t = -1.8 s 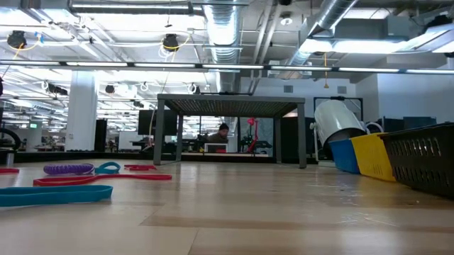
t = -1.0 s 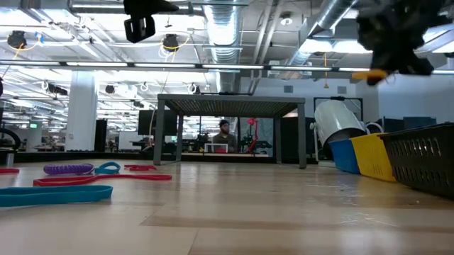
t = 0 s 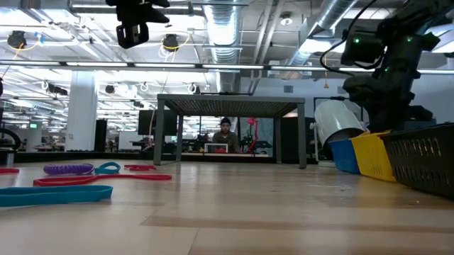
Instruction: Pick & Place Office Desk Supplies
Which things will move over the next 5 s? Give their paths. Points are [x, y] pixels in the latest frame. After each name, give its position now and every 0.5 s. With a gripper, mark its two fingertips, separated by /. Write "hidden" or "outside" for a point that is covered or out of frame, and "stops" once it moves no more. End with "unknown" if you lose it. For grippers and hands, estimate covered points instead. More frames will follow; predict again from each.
red rubber band: [140, 167] [140, 167] [140, 167] [140, 167] [140, 167] [140, 167] [142, 167] [145, 151] hidden hidden hidden
robot's left gripper: [167, 21]/[167, 8] [166, 22]/[166, 10] [163, 85]/[157, 80] [150, 146]/[139, 145] [145, 156]/[133, 157] [145, 167]/[137, 170] [135, 174]/[132, 175] [139, 158]/[139, 158] [189, 44]/[189, 44] outside outside
robot's right gripper: [372, 143]/[375, 144] [362, 132]/[375, 139] [333, 52]/[339, 63] [337, 17]/[340, 28] [339, 11]/[342, 24] [336, 7]/[339, 19] outside/[332, 9] outside/[331, 5] outside outside outside

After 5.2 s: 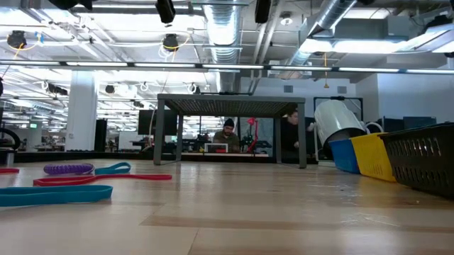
red rubber band: hidden hidden hidden hidden hidden [414, 35] [433, 106] [425, 117] [419, 125] hidden hidden
robot's left gripper: outside outside outside outside outside outside [158, 30]/[157, 16] [159, 37]/[159, 23] [159, 37]/[158, 24] [150, 43]/[149, 30] [138, 59]/[137, 46]
robot's right gripper: outside outside outside outside outside [394, 42]/[394, 42] [440, 103]/[440, 103] [429, 129]/[429, 129] [415, 120]/[430, 134] [402, 111]/[418, 127] [388, 102]/[398, 115]

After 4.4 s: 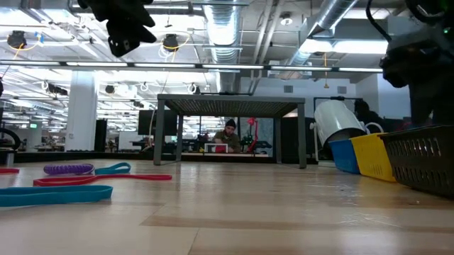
purple spiral band: [69, 169] [69, 169] [69, 169] [69, 169] [69, 169] [69, 169] [68, 168] [96, 130] [146, 62] [176, 25] [194, 4]
robot's left gripper: [154, 40]/[153, 27] [139, 58]/[138, 45] [134, 60]/[132, 46] [64, 141]/[52, 136] [76, 156]/[68, 155] [80, 167]/[74, 167] [80, 176]/[77, 177] [95, 149]/[95, 149] [182, 28]/[182, 27] [201, 15]/[201, 15] outside
robot's right gripper: [414, 125]/[433, 137] [392, 101]/[402, 114] [373, 90]/[383, 106] [368, 65]/[375, 82] [369, 58]/[376, 76] [362, 44]/[369, 64] [361, 43]/[368, 63] [332, 9]/[336, 30] [288, 1]/[290, 22] outside outside

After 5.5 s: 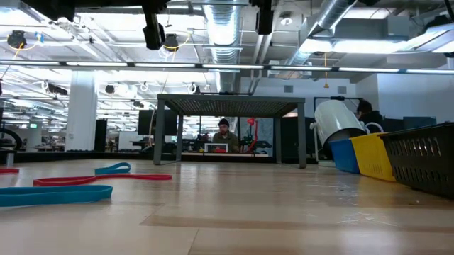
purple spiral band: hidden hidden hidden hidden hidden [378, 44] [400, 98] [394, 121] hidden hidden hidden
robot's left gripper: outside outside outside outside outside [156, 20]/[156, 15] [137, 56]/[138, 50] [151, 47]/[152, 42] [142, 72]/[144, 60] [116, 127]/[110, 122] [107, 158]/[95, 158]
robot's right gripper: outside outside outside outside outside [361, 48]/[362, 49] [377, 108]/[377, 108] [368, 126]/[369, 127] [362, 133]/[379, 138] [334, 94]/[346, 107] [314, 7]/[316, 24]

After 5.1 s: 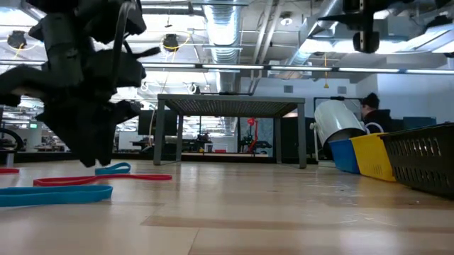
teal rubber band: [113, 169] [113, 169] [120, 121] hidden hidden hidden hidden hidden hidden hidden hidden
robot's left gripper: [106, 163]/[94, 164] [107, 173]/[101, 174] [123, 129]/[123, 129] outside outside outside outside outside outside outside outside
robot's right gripper: [314, 2]/[316, 19] outside outside outside outside outside outside outside outside outside outside

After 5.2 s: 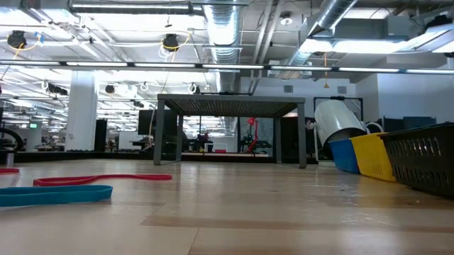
teal rubber band: hidden hidden hidden [437, 92] [431, 108] [427, 115] [429, 119] hidden hidden hidden hidden
robot's left gripper: outside outside outside outside outside outside outside outside outside outside [116, 105]/[115, 103]
robot's right gripper: outside outside [402, 13]/[402, 13] [441, 92]/[441, 92] [433, 110]/[433, 110] [427, 114]/[427, 114] [433, 113]/[433, 113] [439, 123]/[450, 129] [418, 119]/[436, 129] [361, 77]/[368, 91] [317, 14]/[320, 33]

